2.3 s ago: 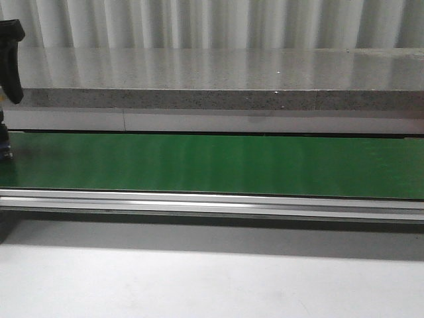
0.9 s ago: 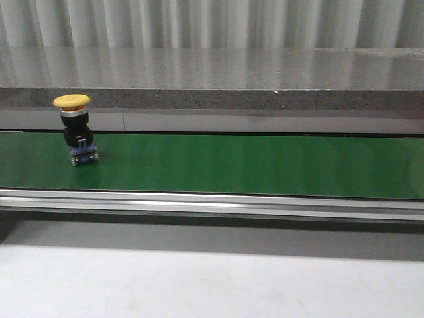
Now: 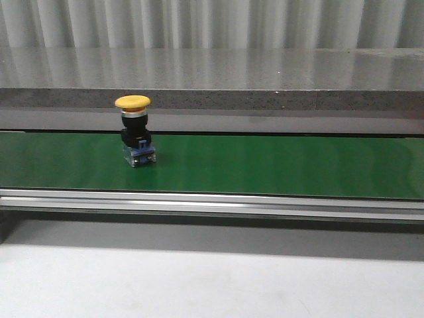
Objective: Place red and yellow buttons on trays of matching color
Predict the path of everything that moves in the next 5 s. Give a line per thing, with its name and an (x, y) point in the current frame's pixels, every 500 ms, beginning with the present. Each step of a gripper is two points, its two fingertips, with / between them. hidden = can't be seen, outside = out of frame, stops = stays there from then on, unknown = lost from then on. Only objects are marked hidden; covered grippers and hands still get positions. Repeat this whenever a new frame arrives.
yellow push button: (136, 131) (167, 131) (197, 132) (232, 133) (265, 133) (298, 133) (332, 134) (365, 133) (389, 124) (414, 115) hidden
red push button: hidden hidden hidden hidden hidden (7, 135) (35, 135) (67, 136) (100, 136) (134, 137) (167, 137)
robot's right gripper: outside outside outside outside outside outside outside outside (395, 105)/outside (394, 123)/(422, 124) outside

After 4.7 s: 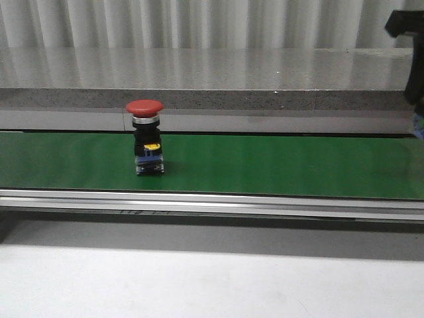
red push button: (147, 137) (181, 138) (216, 138) (252, 139) (286, 140) (322, 140) (359, 141) (396, 142) (423, 143) hidden hidden
robot's right gripper: (419, 93)/outside outside outside outside outside outside outside outside outside outside outside

